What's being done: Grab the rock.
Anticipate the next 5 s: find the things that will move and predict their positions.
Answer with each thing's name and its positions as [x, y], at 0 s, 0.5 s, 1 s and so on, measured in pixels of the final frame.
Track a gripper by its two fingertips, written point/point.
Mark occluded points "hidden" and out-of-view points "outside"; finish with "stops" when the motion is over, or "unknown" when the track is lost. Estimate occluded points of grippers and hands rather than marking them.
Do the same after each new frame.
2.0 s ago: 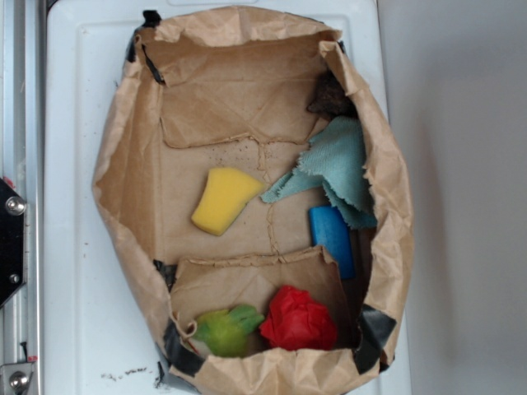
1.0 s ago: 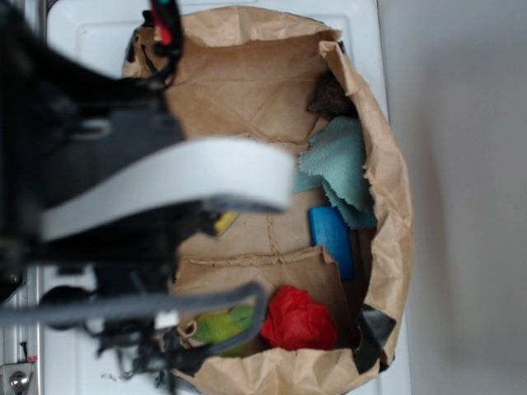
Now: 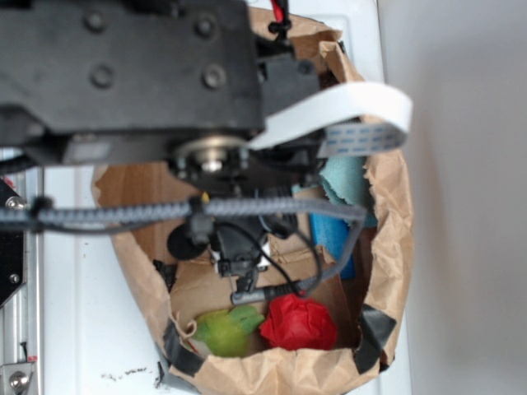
robot's right gripper: [247, 143]/[258, 238] [261, 132]/[271, 217] [281, 126]/[288, 204] [308, 112]/[317, 187] [319, 92]/[329, 168] [318, 90]/[329, 166] [280, 108]/[273, 185] [290, 94]/[272, 169] [309, 83]/[296, 156] [323, 76]/[315, 148] [337, 78]/[329, 150]

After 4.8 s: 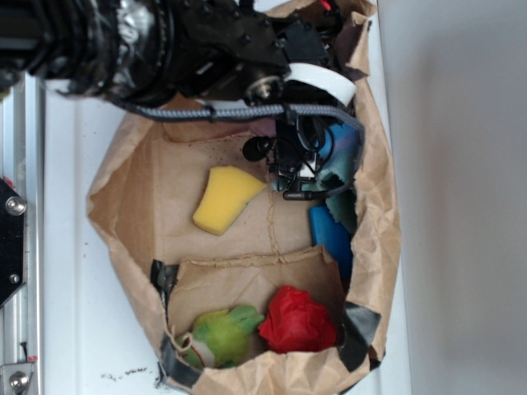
robot's right gripper: [329, 78]/[322, 149] [342, 80]/[335, 152] [337, 71]/[329, 144] [330, 54]/[323, 128] [310, 54]/[294, 131] [315, 32]/[303, 110] [323, 24]/[317, 100] [335, 37]/[330, 112] [316, 47]/[307, 122] [318, 53]/[304, 130] [318, 72]/[301, 148]

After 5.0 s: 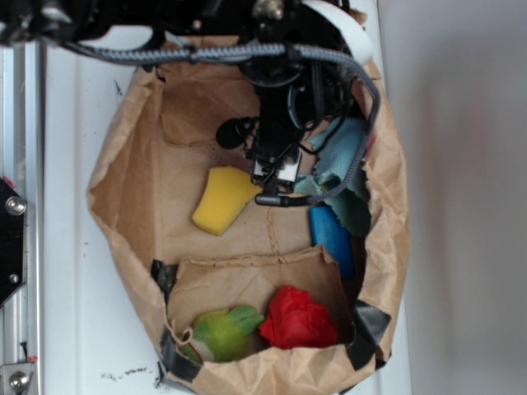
teal cloth: [338, 173] [337, 173] [336, 172] [336, 171] [336, 171] [339, 174] [338, 173] [338, 173] [342, 171] [350, 168] [357, 167]
brown paper bag: [255, 201] [256, 197] [261, 195] [265, 194] [262, 196] [258, 201] [259, 199] [259, 196] [263, 195] [267, 194] [271, 193]
robot's right gripper: [318, 72]/[301, 148] [338, 68]/[324, 143] [350, 62]/[343, 137] [359, 73]/[350, 146] [342, 87]/[326, 158] [320, 87]/[298, 160] [340, 93]/[317, 163] [351, 71]/[333, 142] [355, 51]/[342, 125] [360, 47]/[349, 119] [371, 51]/[361, 122]

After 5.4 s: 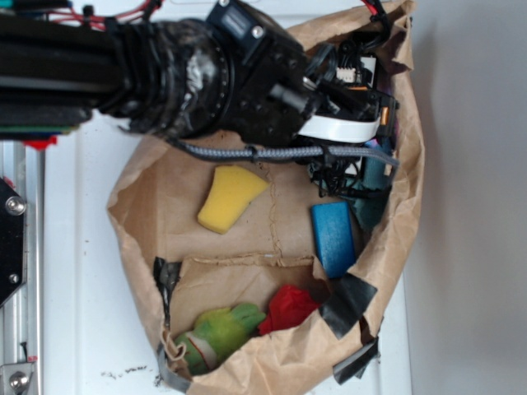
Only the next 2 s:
teal cloth: [362, 167] [354, 165] [334, 172] [322, 183] [317, 191]
brown paper bag: [274, 193] [271, 194] [261, 196] [258, 199] [258, 201]
robot's right gripper: [376, 62]/[367, 123] [373, 81]/[367, 123] [363, 85]/[357, 126] [315, 105]/[308, 148] [294, 110]/[287, 158]

